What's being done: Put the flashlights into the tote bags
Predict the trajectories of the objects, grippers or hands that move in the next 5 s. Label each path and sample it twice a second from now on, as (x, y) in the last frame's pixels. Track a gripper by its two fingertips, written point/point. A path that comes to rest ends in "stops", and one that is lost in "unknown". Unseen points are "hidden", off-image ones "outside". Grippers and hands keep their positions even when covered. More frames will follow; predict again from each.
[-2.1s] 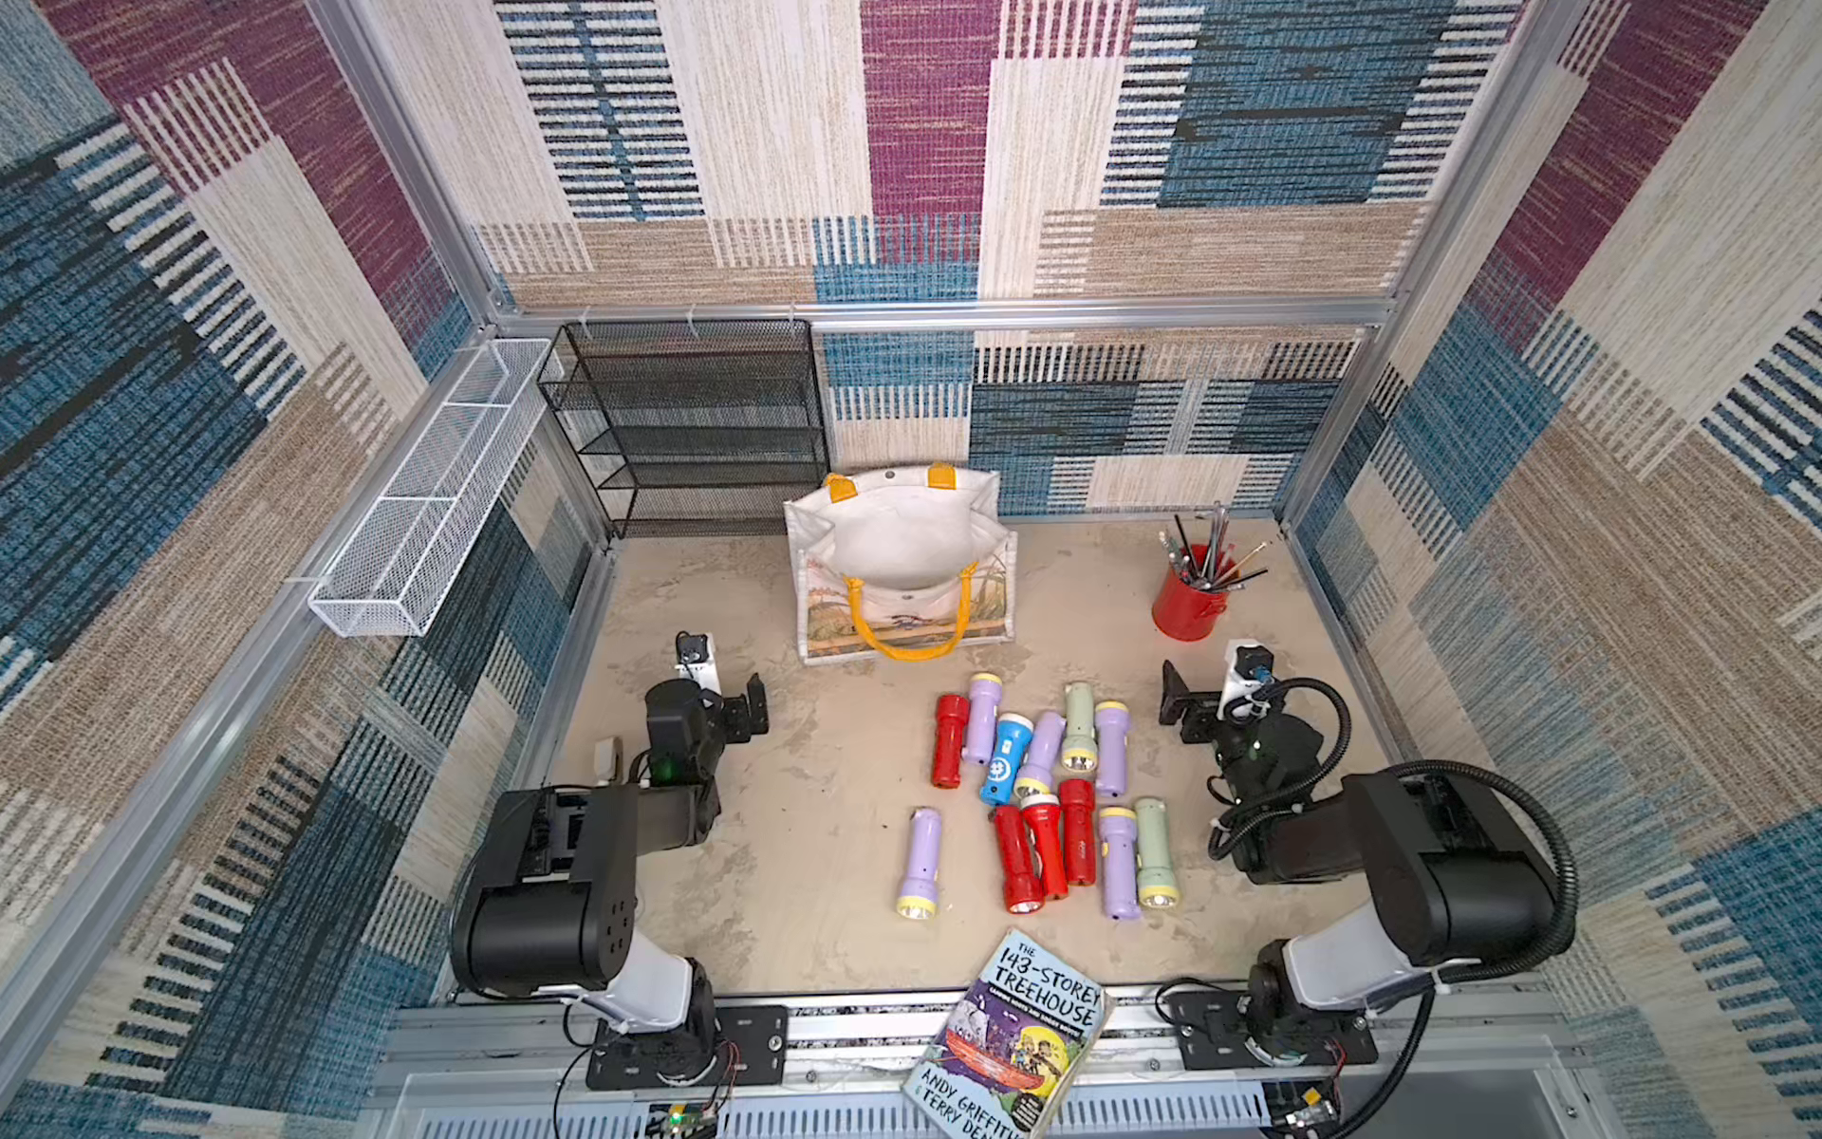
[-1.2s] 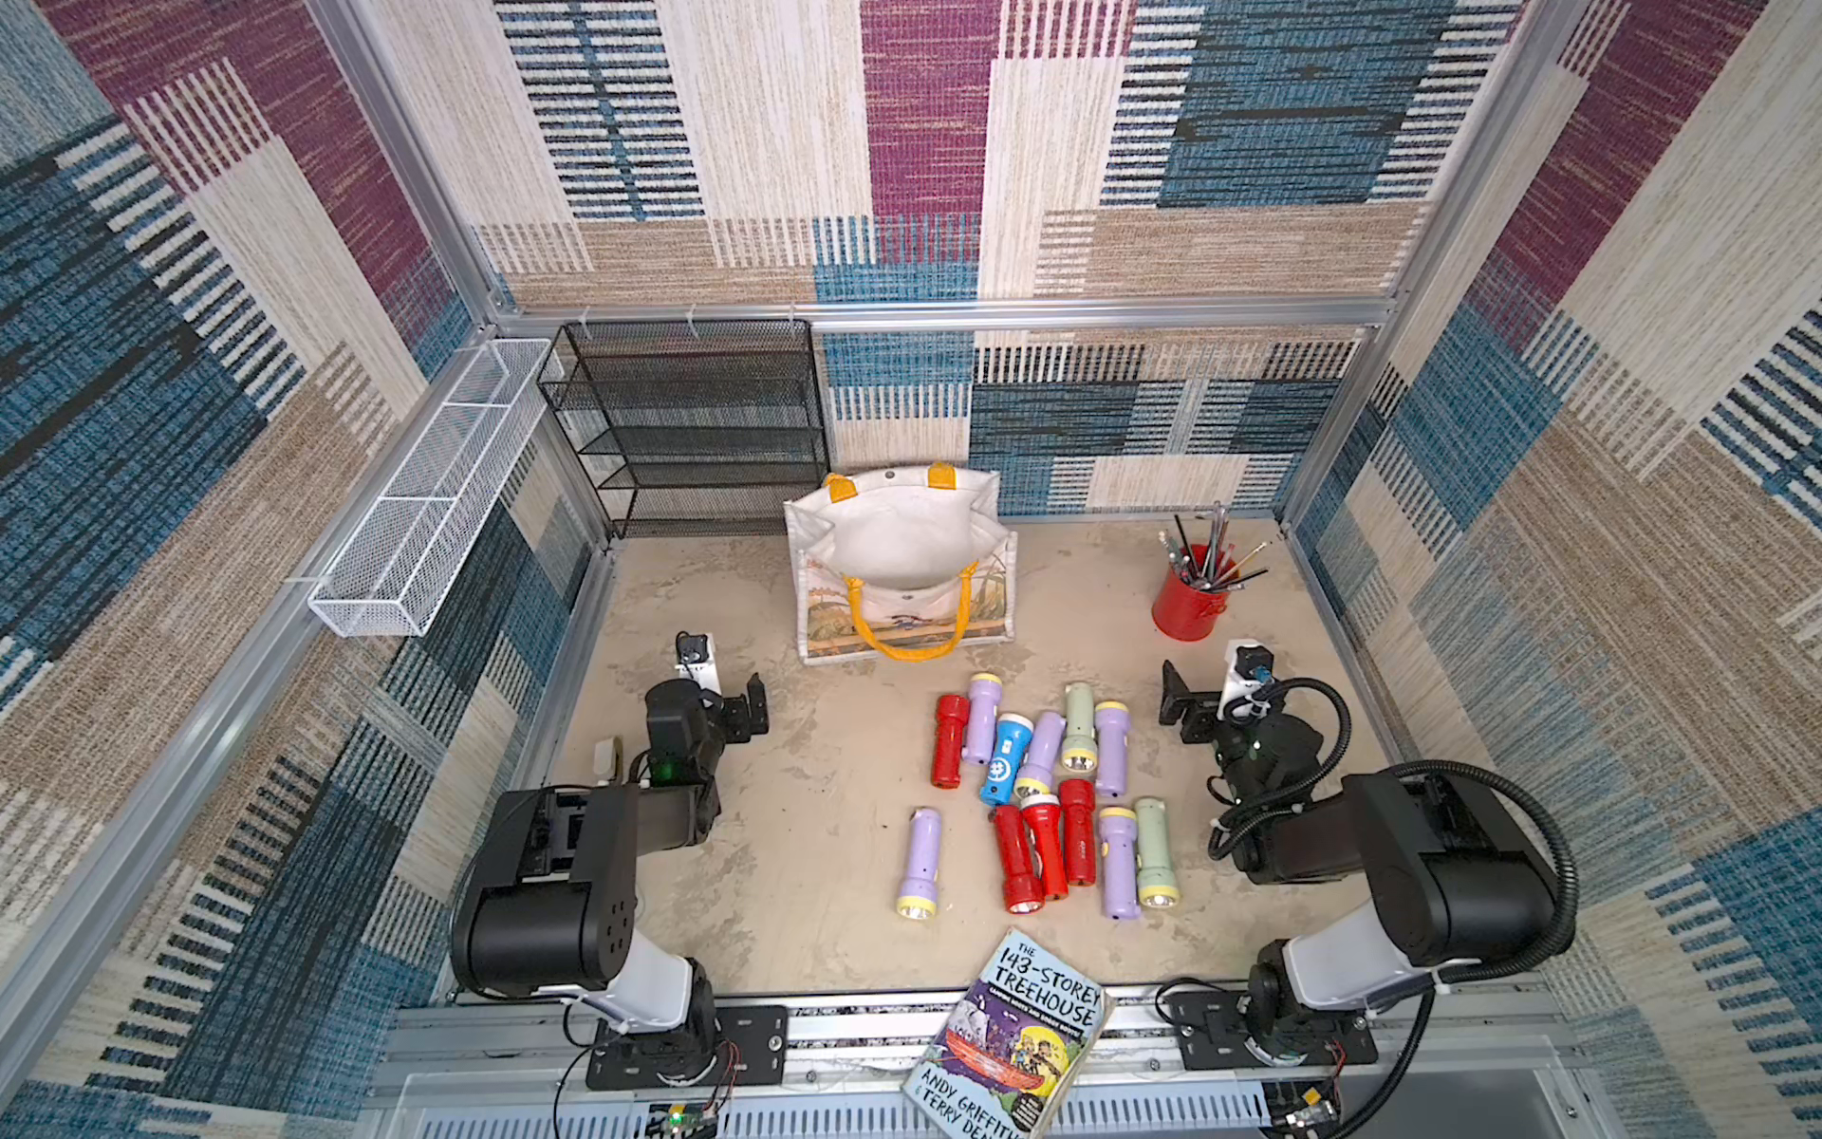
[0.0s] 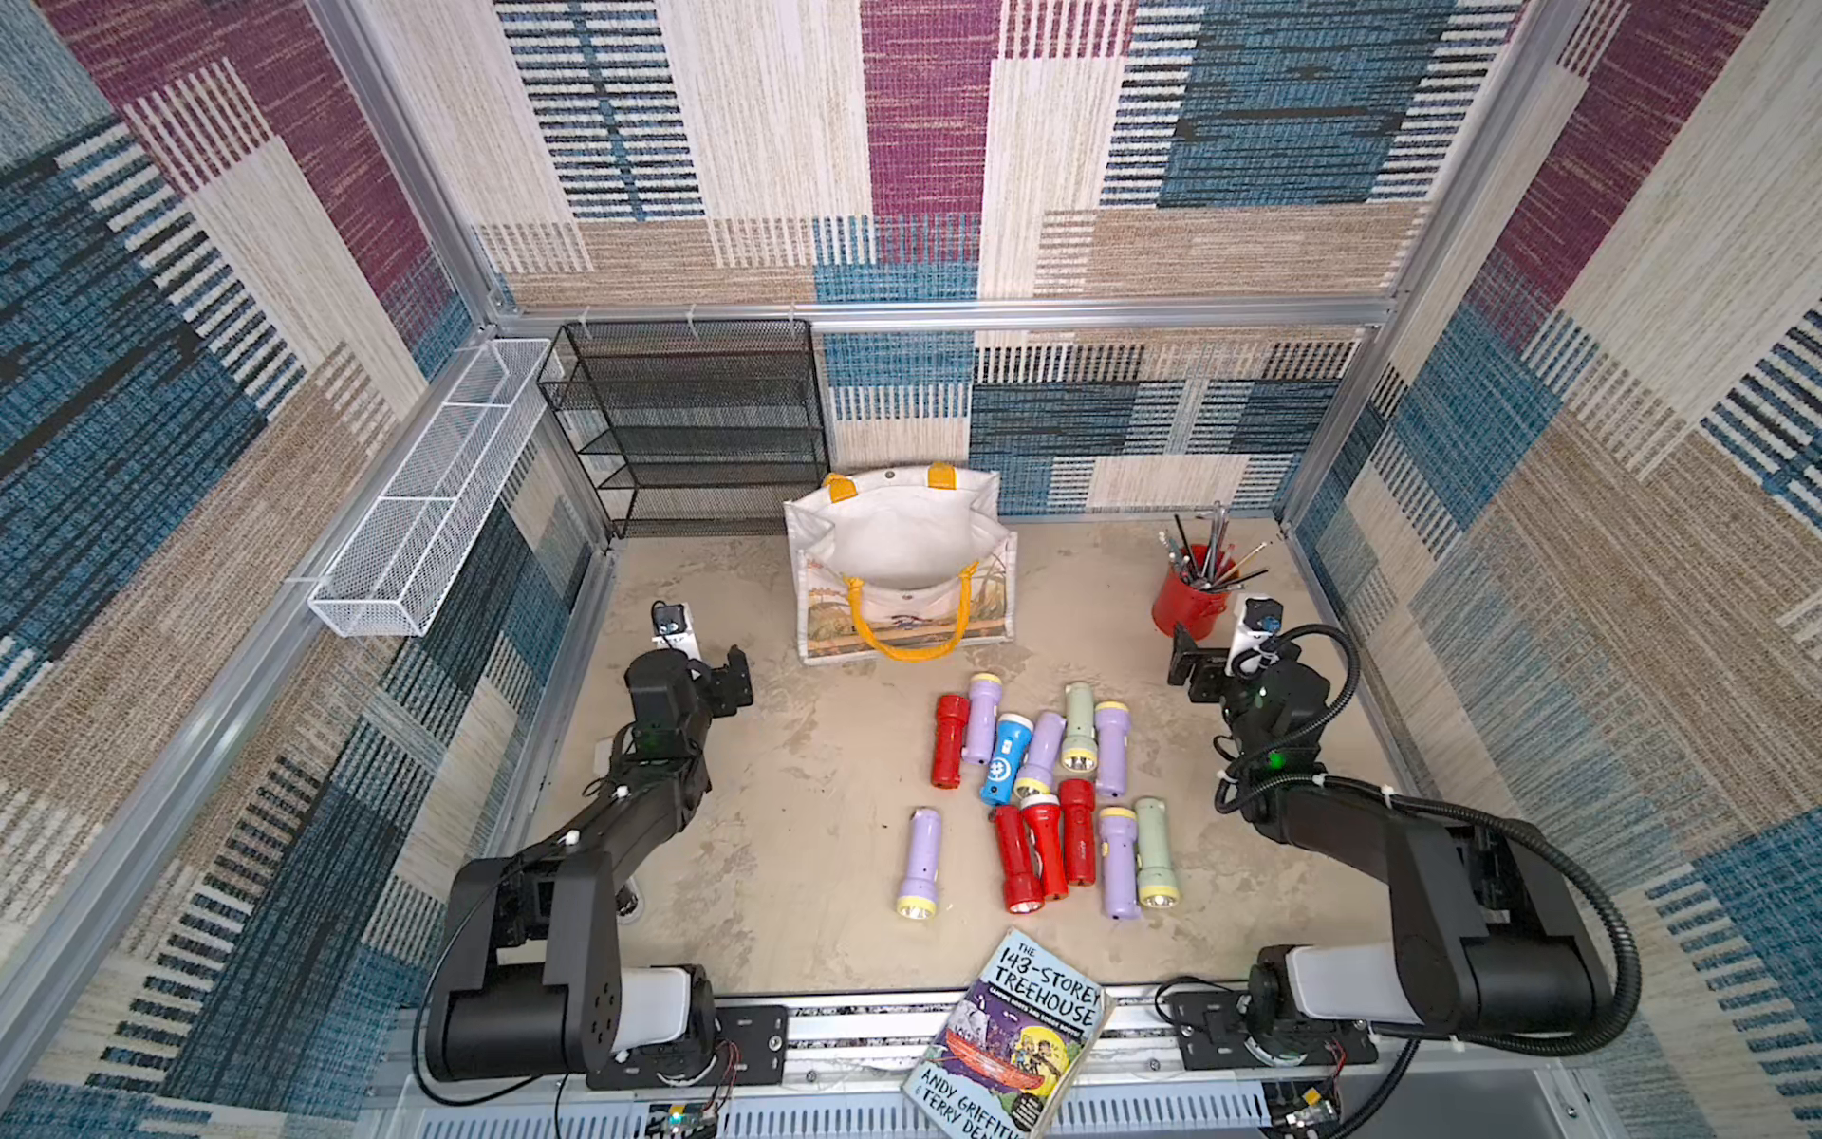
white tote bag with yellow handles: (902, 567) (902, 567) (902, 567) (902, 567) (884, 578) (854, 598) (808, 633) (811, 636) (823, 639) (824, 663) (821, 689)
robot's left gripper: (663, 659)/(733, 649) (666, 589)/(728, 574) (766, 549)/(821, 547) (808, 540)/(850, 542) (810, 549)/(814, 550) (755, 588)/(759, 587) (727, 653)/(732, 651) (747, 670)/(751, 668) (758, 667)/(762, 665) (703, 646)/(733, 634) (738, 599)/(772, 601)
robot's right gripper: (1179, 625)/(1253, 627) (1200, 574)/(1274, 587) (1189, 580)/(1255, 597) (1162, 586)/(1221, 598) (1092, 579)/(1146, 579) (934, 576)/(979, 549) (839, 665)/(870, 612) (818, 713)/(833, 659) (816, 713)/(818, 702) (839, 745)/(839, 738) (848, 773)/(848, 766)

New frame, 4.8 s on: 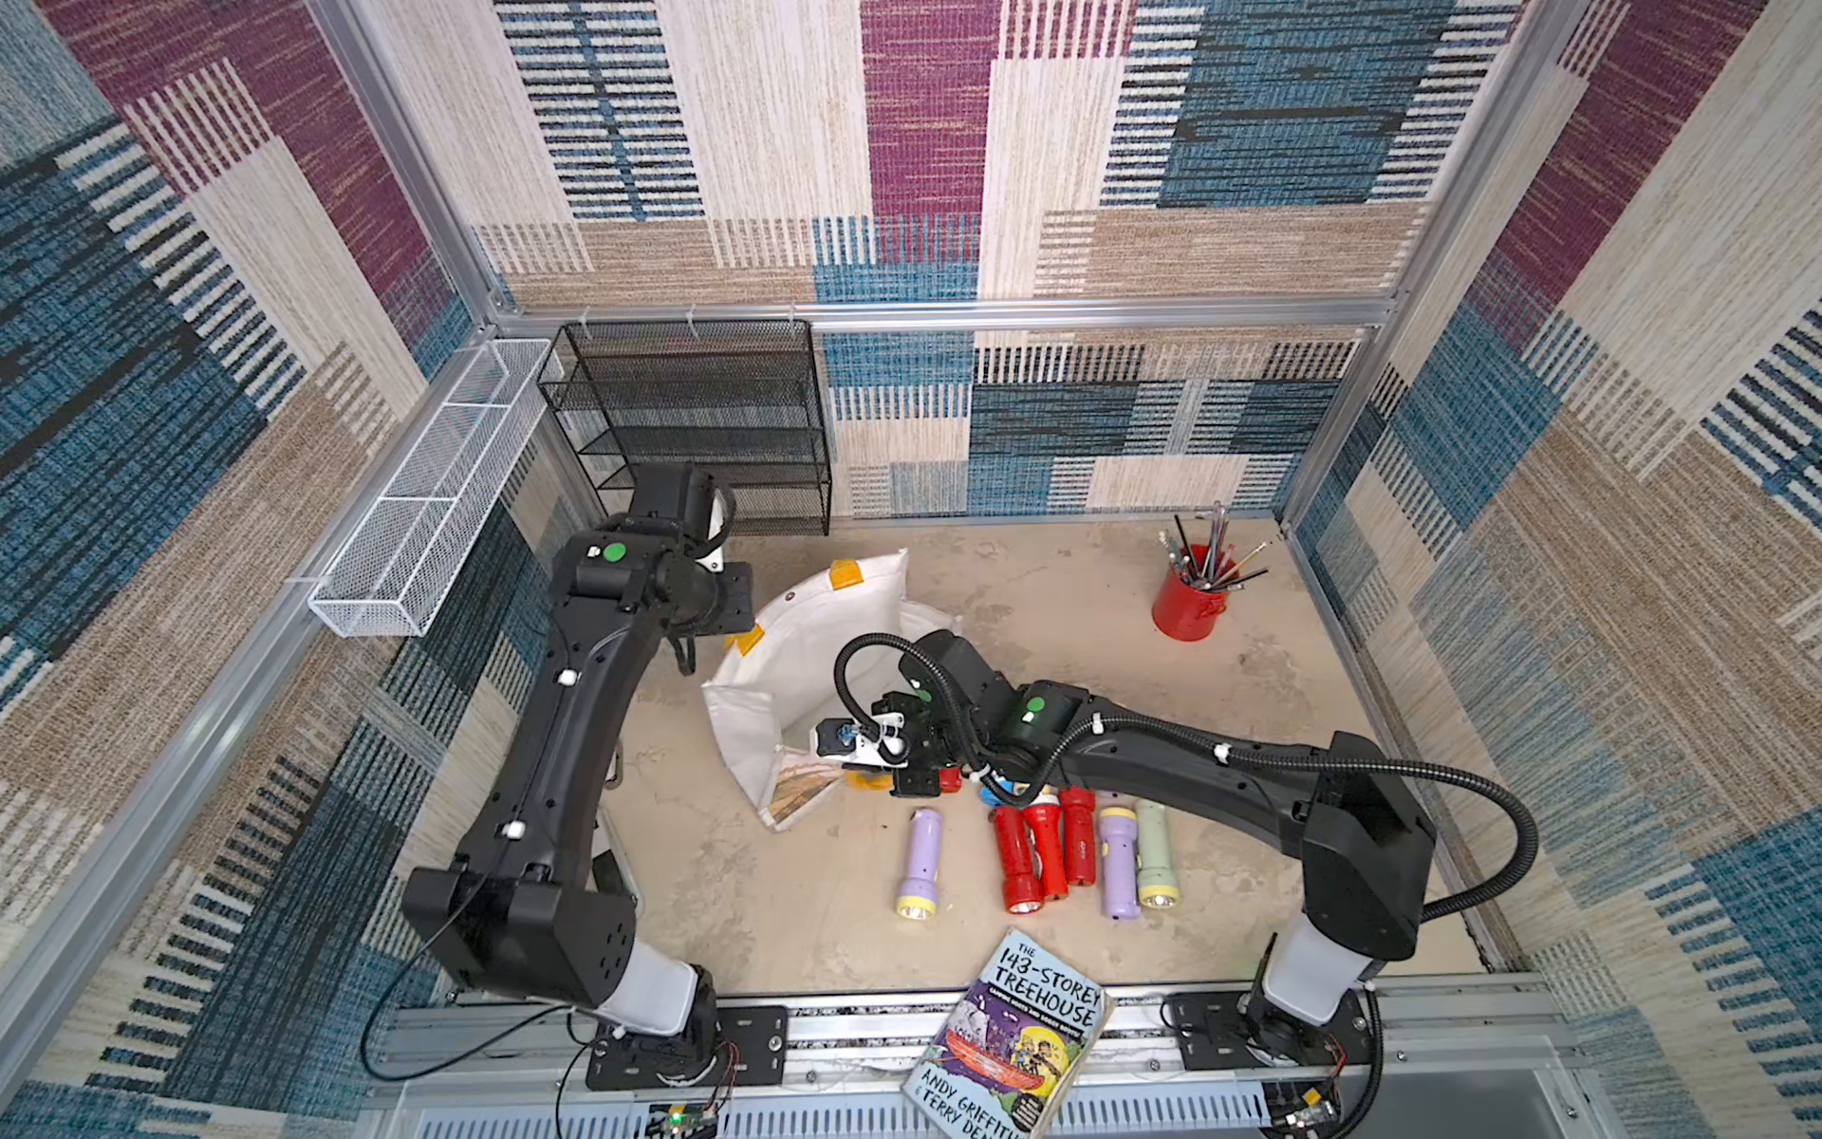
white tote bag with yellow handles: (820, 689) (822, 690) (814, 695) (820, 713) (831, 736) stops
robot's left gripper: (709, 612)/(745, 608) (765, 602)/(797, 605) (769, 639)/(772, 640) (761, 682)/(764, 682) (769, 728)/(771, 727) (754, 728)/(773, 719) (745, 741)/(770, 731) stops
robot's right gripper: (845, 766)/(845, 759) (851, 776)/(851, 770) (846, 763)/(847, 730) (853, 730)/(871, 649) (914, 655)/(963, 591) (1025, 632)/(1091, 628) (1094, 755)/(1155, 770) (1155, 823)/(1206, 845) (1147, 834)/(1180, 847) stops

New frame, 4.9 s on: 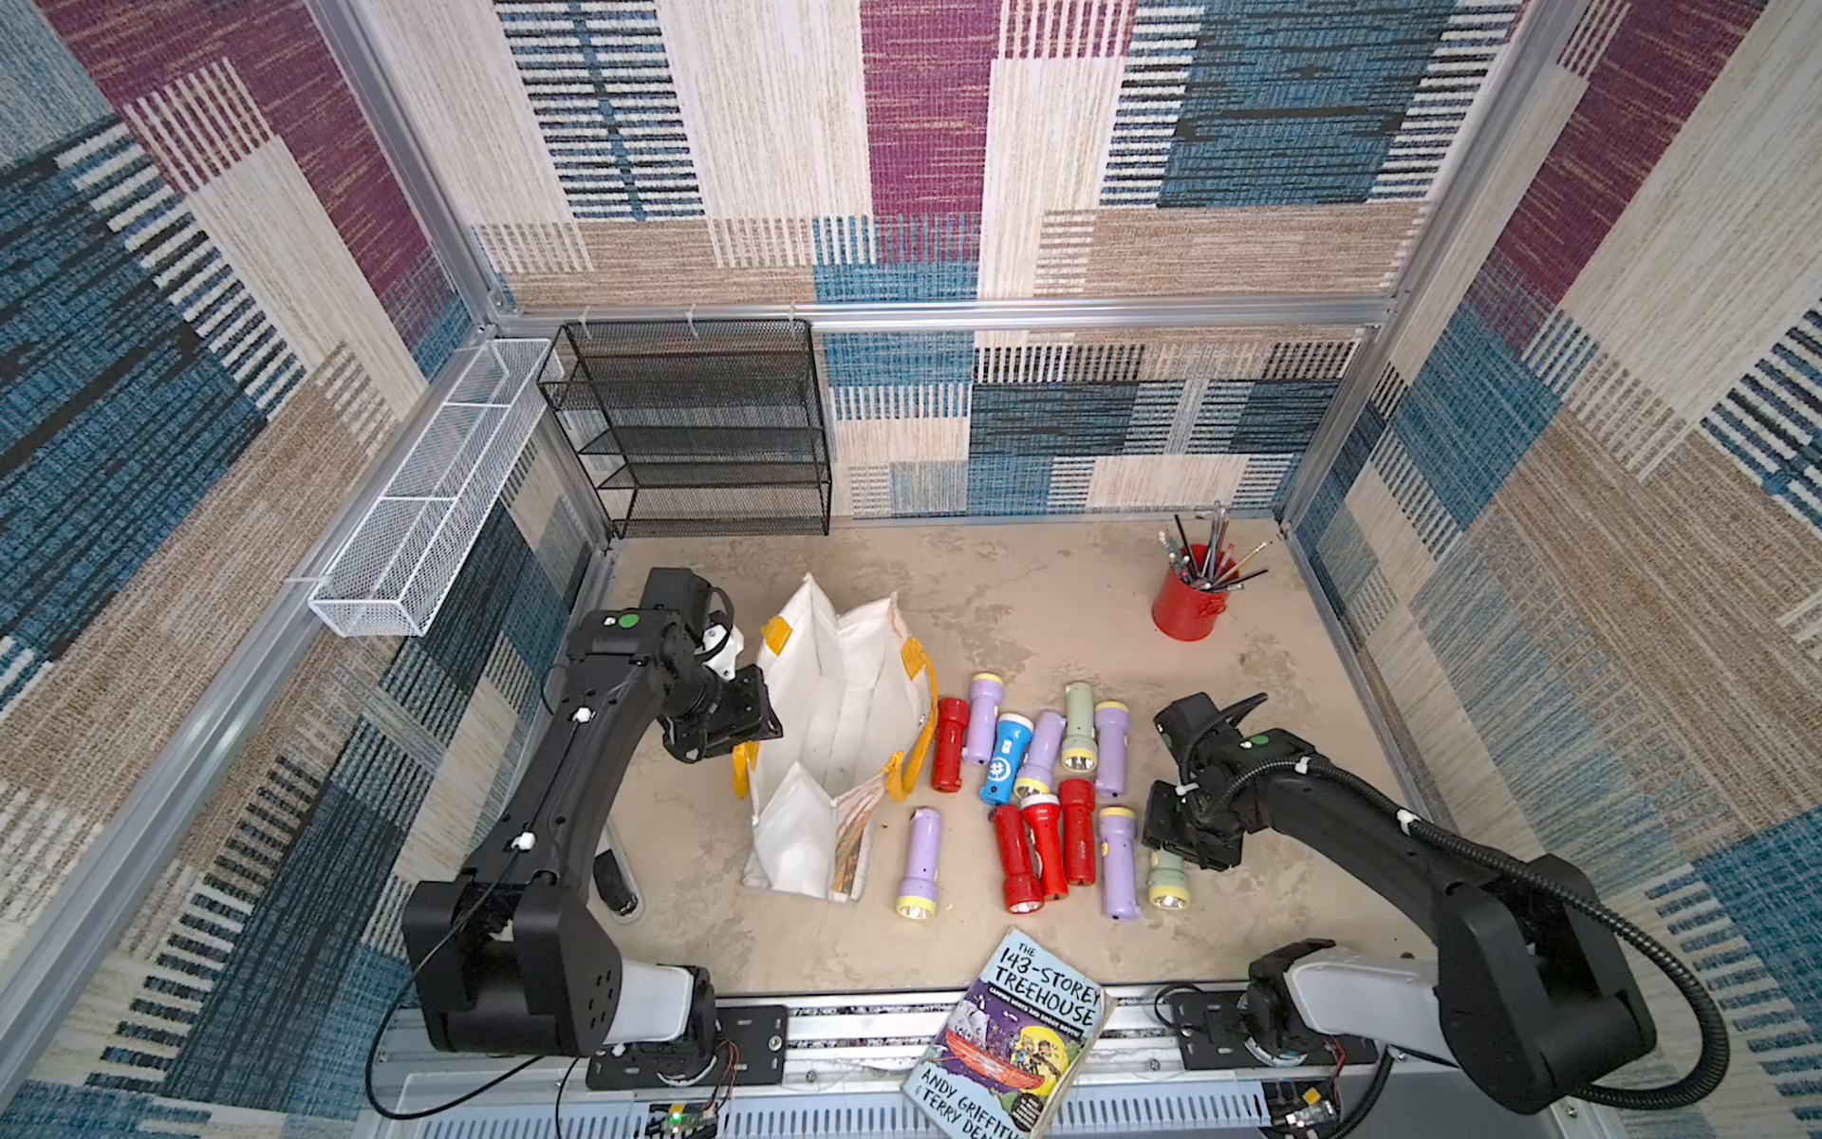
pale green flashlight: (1167, 854) (1167, 854) (1163, 843) (1150, 761) (1069, 637) (906, 608) (814, 652) (823, 710) (834, 756) hidden hidden
robot's right gripper: (1145, 842)/(1183, 856) (1144, 835)/(1179, 849) (1145, 836)/(1174, 847) (1130, 764)/(1159, 773) (1069, 609)/(1097, 615) (854, 558)/(880, 557) (782, 646)/(807, 642) (796, 708)/(821, 702) (805, 754)/(830, 749) (818, 778)/(848, 771) (786, 759)/(833, 744)

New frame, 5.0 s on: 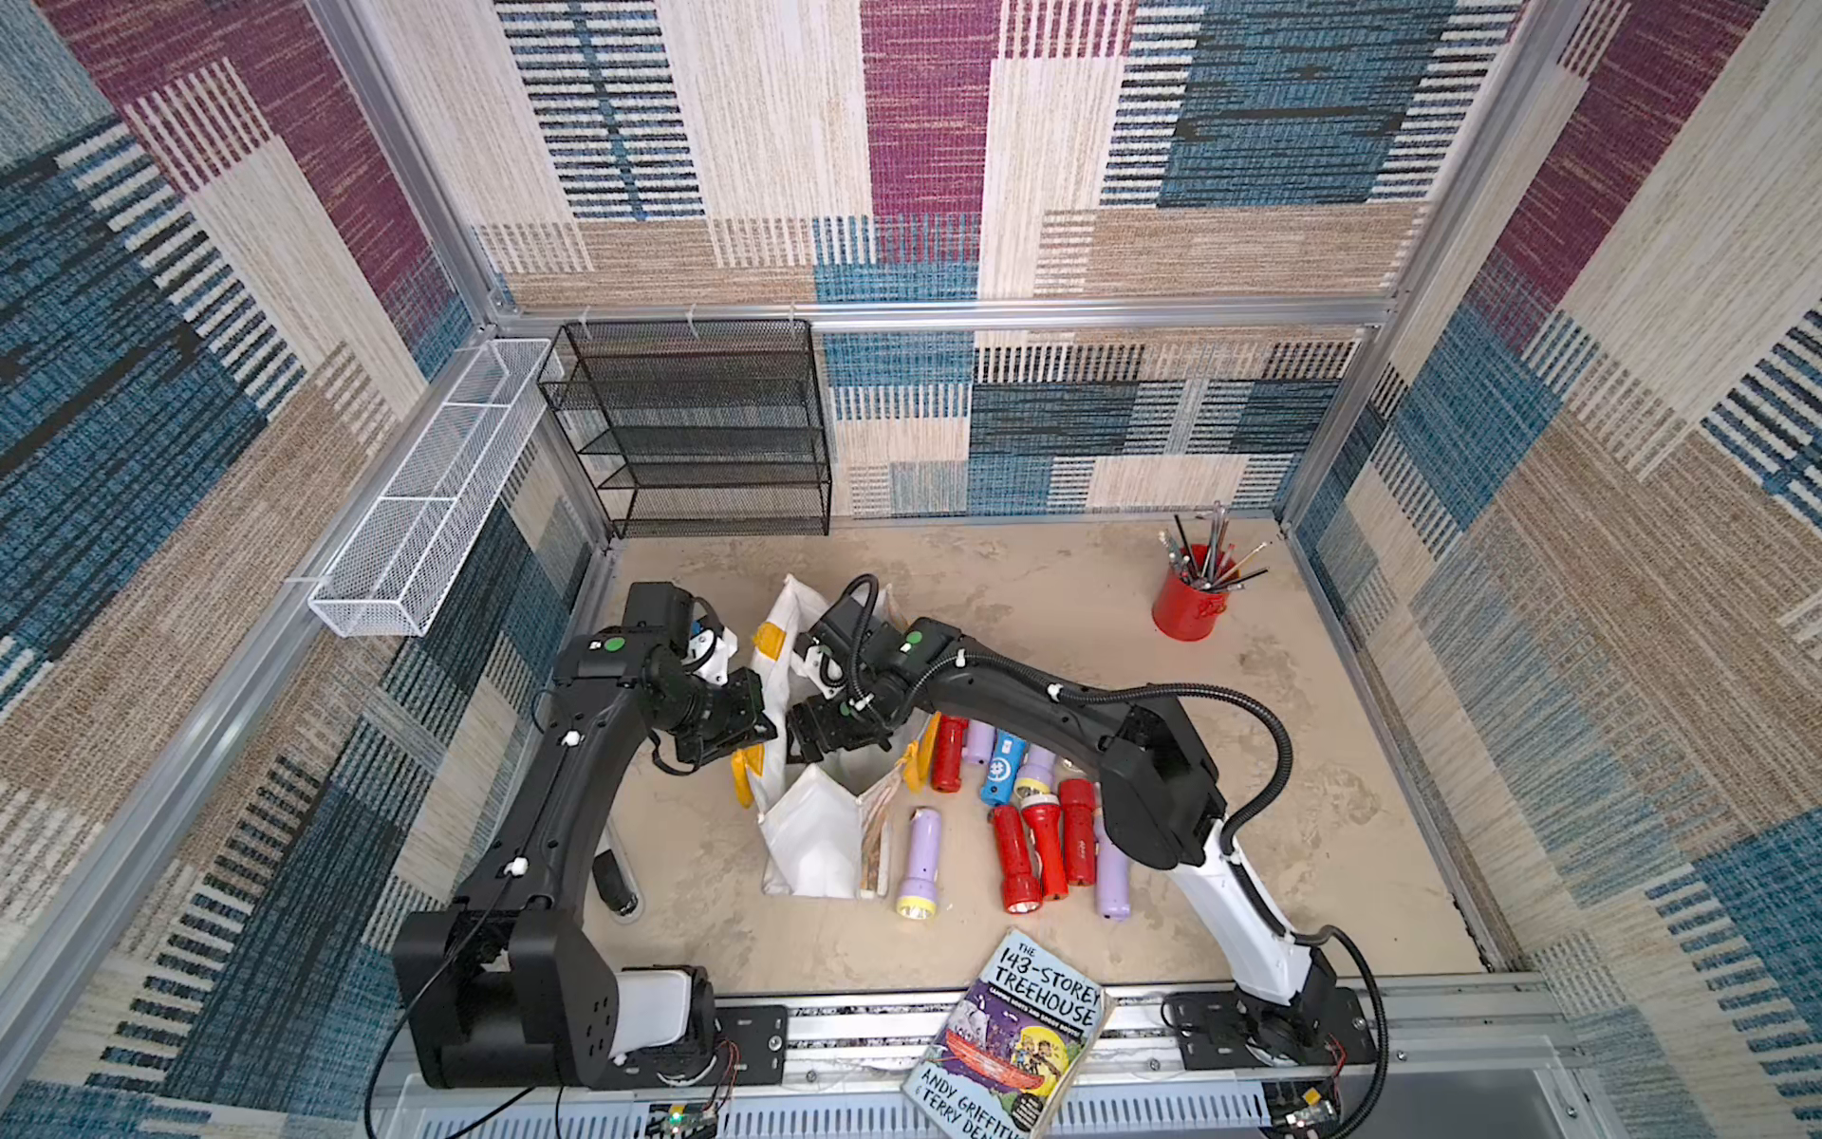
purple flashlight: (1113, 860) (1113, 860) (1113, 860) (1113, 860) (1112, 860) (1111, 860) (1105, 845) (1096, 819) (1086, 794) (1035, 669) (903, 597)
robot's right gripper: (786, 759)/(833, 744) (783, 692)/(830, 667) (949, 633)/(1003, 625) (1073, 752)/(1128, 766) (1101, 857)/(1146, 877) (1102, 888)/(1146, 905) (1098, 889)/(1141, 901) (1110, 906)/(1145, 913) (1090, 853)/(1121, 858) (1036, 706)/(1067, 710) (862, 601)/(891, 599)

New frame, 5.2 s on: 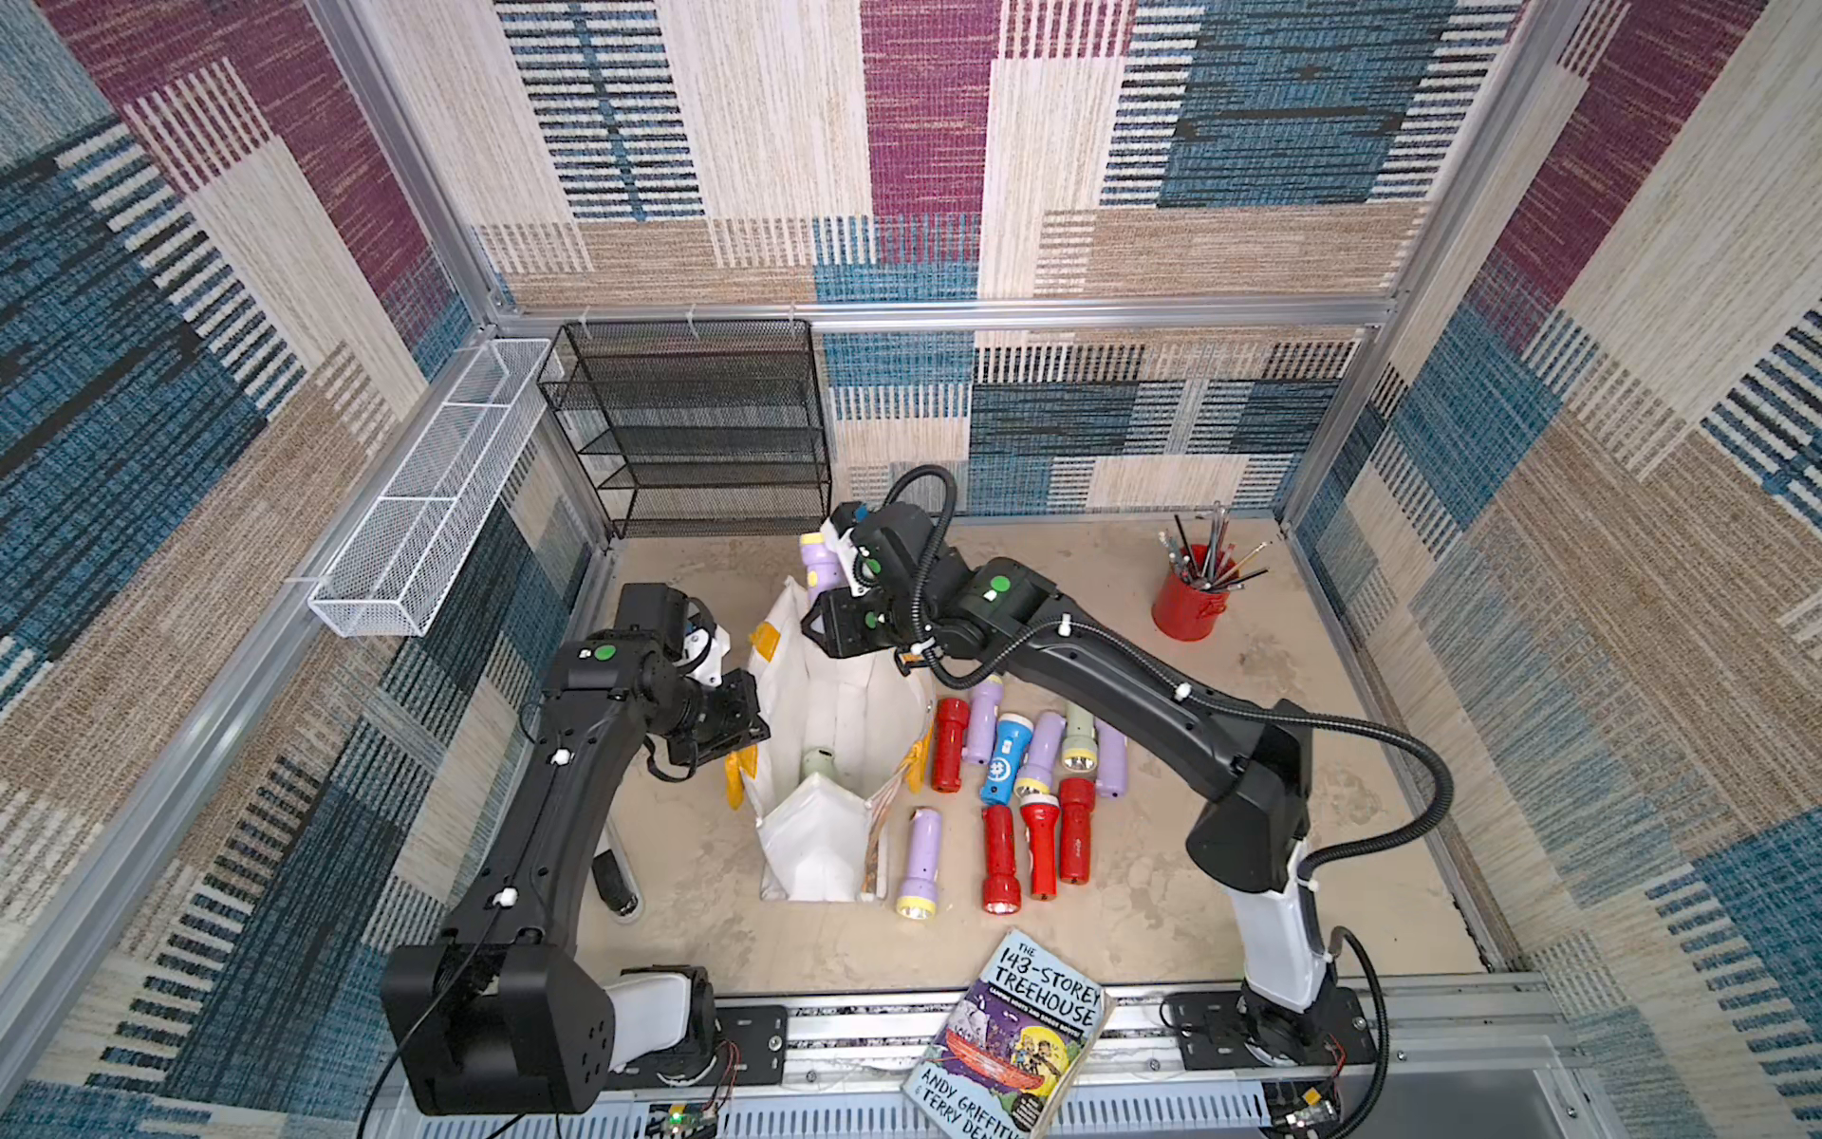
purple flashlight: (831, 589) (801, 670) (824, 727) (829, 755) (831, 766) hidden (846, 766) stops
robot's right gripper: (804, 626)/(832, 621) (779, 718)/(804, 709) (813, 771)/(837, 762) (823, 798)/(848, 790) (812, 801)/(848, 791) (783, 756)/(835, 729) (842, 683)/(899, 654) (1016, 713)/(1076, 712) (1061, 833)/(1117, 839) (1061, 858)/(1108, 864) (1076, 869)/(1113, 874)

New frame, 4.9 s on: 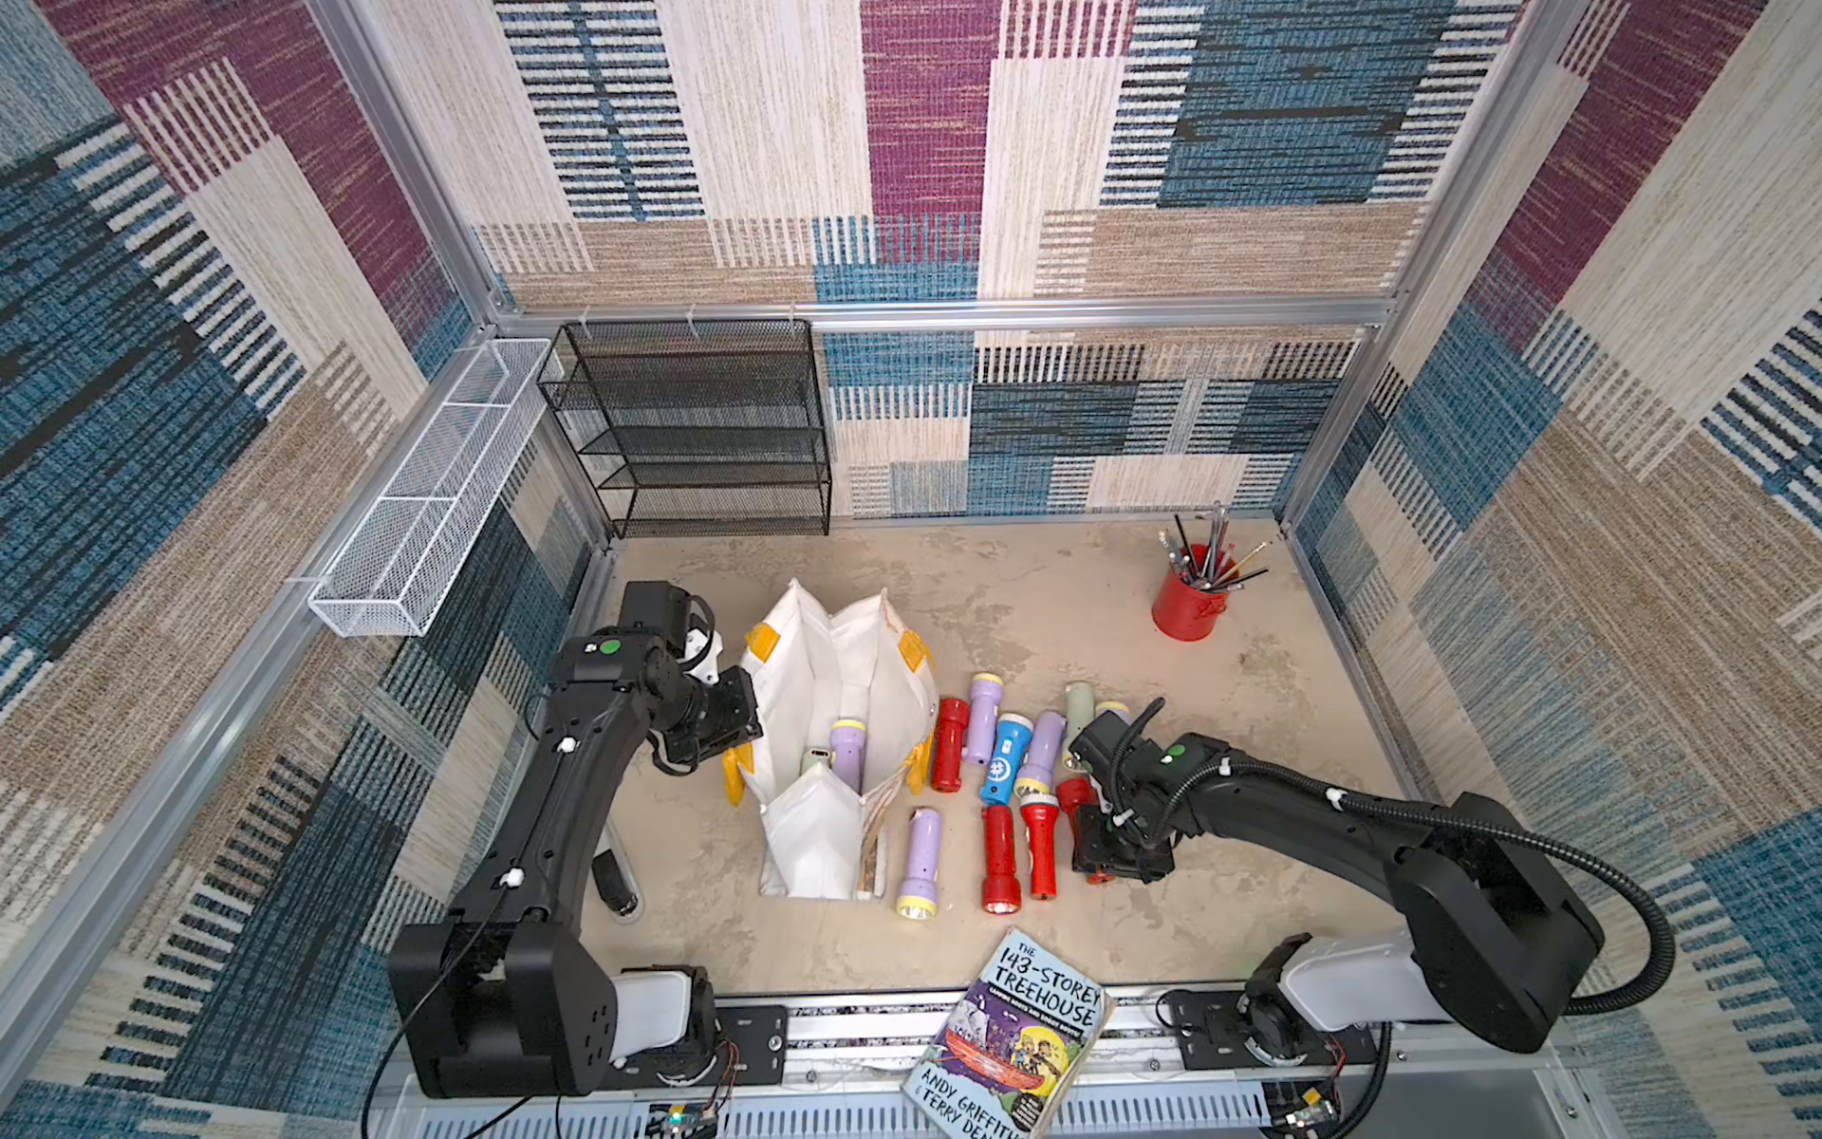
red flashlight: (1085, 831) (1088, 829) (1070, 793) (1024, 702) (948, 639) (834, 655) (809, 710) (806, 751) (808, 773) stops
robot's right gripper: (1074, 869)/(1114, 874) (1078, 873)/(1115, 876) (1074, 870)/(1101, 868) (1019, 743)/(1046, 740) (916, 650)/(942, 645) (811, 691)/(835, 682) (809, 764)/(833, 753) (804, 803)/(826, 794) (803, 827)/(828, 819) (781, 819)/(824, 801) (774, 809)/(824, 784)

